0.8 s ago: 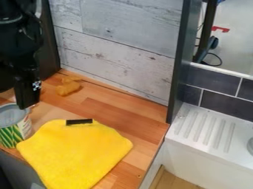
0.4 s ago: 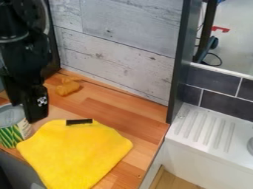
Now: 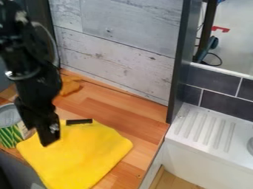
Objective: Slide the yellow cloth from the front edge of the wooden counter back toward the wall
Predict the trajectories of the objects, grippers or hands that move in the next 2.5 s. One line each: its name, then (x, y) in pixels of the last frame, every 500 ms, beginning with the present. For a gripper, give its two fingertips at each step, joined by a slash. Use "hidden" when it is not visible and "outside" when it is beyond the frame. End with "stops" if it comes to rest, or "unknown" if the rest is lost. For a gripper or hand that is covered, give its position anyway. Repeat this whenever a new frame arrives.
yellow cloth: (74, 152) (78, 147) (82, 143) (99, 125) (112, 116) (113, 120)
black robot gripper: (30, 128)/(50, 144) (43, 134)/(62, 150) (56, 141)/(74, 156) (77, 127)/(94, 140) (90, 118)/(107, 131) (92, 120)/(112, 133)

